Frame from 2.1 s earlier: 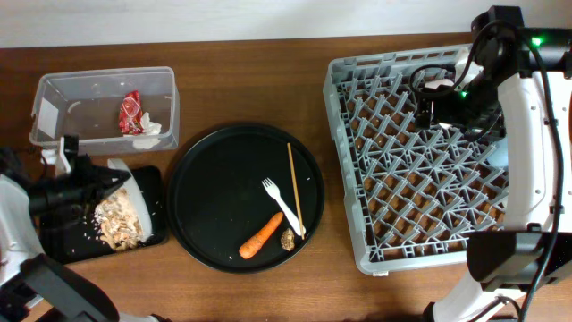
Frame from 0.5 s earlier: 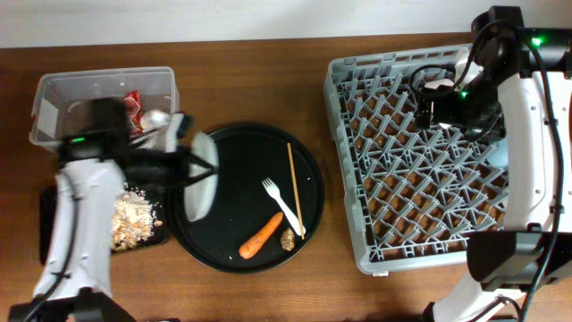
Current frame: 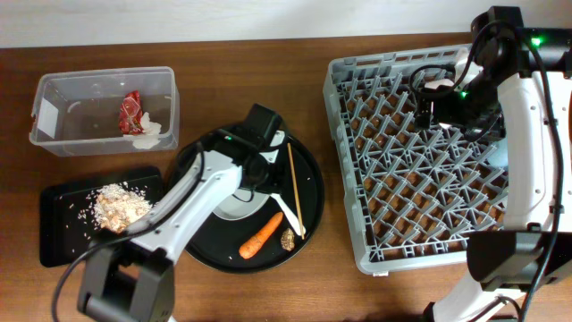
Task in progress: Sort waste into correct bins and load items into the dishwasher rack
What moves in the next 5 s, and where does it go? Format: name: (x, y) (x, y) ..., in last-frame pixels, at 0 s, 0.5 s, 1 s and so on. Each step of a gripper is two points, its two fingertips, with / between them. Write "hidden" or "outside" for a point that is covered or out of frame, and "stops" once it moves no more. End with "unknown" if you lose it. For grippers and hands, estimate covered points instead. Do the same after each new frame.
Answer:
grey plate: (240, 184) (247, 182) (247, 182) (247, 182) (247, 186) (280, 172) (364, 126) (422, 102) (416, 109) (411, 112) (409, 113)
robot's left gripper: (273, 183)/(273, 183) (265, 186)/(278, 188) (147, 189)/(175, 176) (123, 201)/(151, 184) stops
robot's right gripper: (415, 127)/(463, 136) (415, 127)/(463, 136) (354, 123)/(398, 124) (269, 175)/(304, 165) (275, 183)/(294, 179) (284, 184)/(284, 184) (390, 91)/(390, 91) (457, 96)/(457, 96) (395, 109)/(409, 110) (384, 118)/(411, 121) (449, 125)/(450, 125)

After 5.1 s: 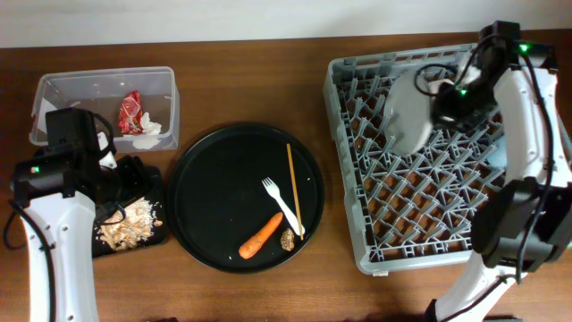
grey plate: (408, 113) (381, 115) (381, 115) (381, 115) (381, 115) (381, 115) hidden (381, 115) hidden (380, 112) (380, 112)
wooden chopstick: (296, 191) (296, 191) (296, 191) (296, 191) (298, 191) (312, 189) (356, 180) (364, 186) (366, 196) stops
robot's right gripper: (430, 123)/(431, 123) (399, 120)/(402, 121) (370, 130)/(389, 127) (289, 173)/(307, 169) (291, 191)/(302, 189) (303, 193)/(304, 193) (359, 163)/(360, 163) (364, 173)/(369, 173) (346, 164)/(360, 162) (276, 198)/(296, 190) (264, 197)/(288, 187)

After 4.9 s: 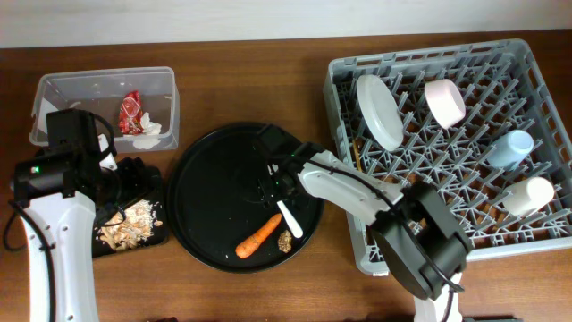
white plastic fork: (282, 207) (283, 205) (289, 206) (320, 202) (374, 191) (368, 201) stops
orange carrot: (258, 236) (261, 235) (261, 236) (260, 236) (260, 236) (260, 236) (260, 236) (260, 236) (260, 236) (230, 217) (130, 207)
robot's left gripper: (121, 206)/(153, 186) (121, 206)/(153, 186) (121, 206)/(153, 186) (121, 206)/(153, 186) (121, 206)/(153, 187) (121, 206)/(154, 187) (201, 193)/(239, 193) (237, 230)/(270, 241) (243, 240)/(264, 246) (228, 225)/(238, 226) (121, 213)/(130, 206)
robot's right gripper: (264, 196)/(289, 186) (268, 191)/(277, 187) (276, 193)/(277, 193) (306, 166)/(307, 166) (367, 169)/(368, 169) (358, 169)/(373, 166) (428, 156)/(464, 166) (436, 155)/(472, 167) stops

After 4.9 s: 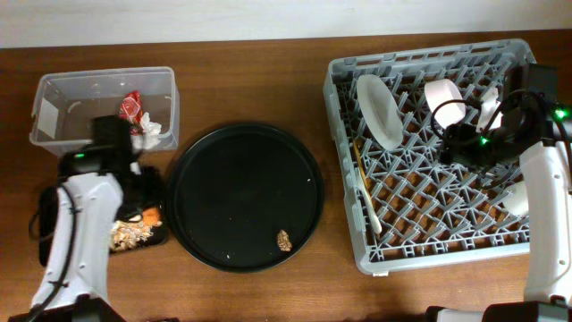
orange carrot: (141, 204) (84, 219) (91, 227) (85, 236) (82, 240) stops
brown food scrap: (284, 240) (284, 240) (284, 240) (284, 240) (284, 240) (284, 240) (285, 241) (209, 212) hidden hidden hidden
robot's left gripper: (142, 209)/(152, 204) (84, 226)/(91, 217) (99, 235)/(105, 226) (91, 233)/(104, 216) (181, 202)/(220, 185) (264, 243)/(303, 236) (279, 244)/(289, 241) (216, 212)/(221, 209) (102, 225)/(105, 220) (95, 241)/(103, 226) (112, 198)/(134, 177)

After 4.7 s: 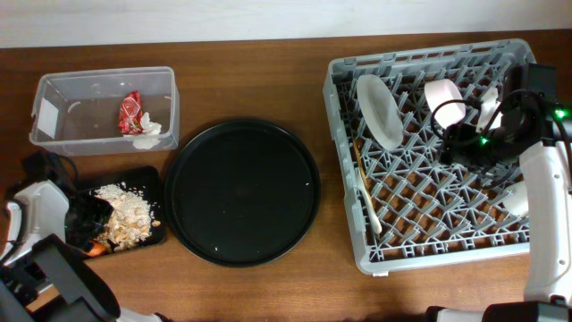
robot's left gripper: (93, 247)/(107, 225) (170, 184)/(205, 176) (152, 199)/(193, 196) (134, 231)/(188, 228) (135, 232)/(188, 229) (136, 232)/(189, 229) (136, 232)/(189, 229) (136, 232)/(189, 229) (134, 233)/(188, 230) (147, 209)/(195, 206) (149, 204)/(197, 204)
robot's right gripper: (437, 156)/(471, 167) (408, 150)/(451, 160) (404, 161)/(450, 165) (416, 210)/(466, 209) (417, 212)/(468, 210) (398, 205)/(446, 194) (386, 202)/(432, 190) stops

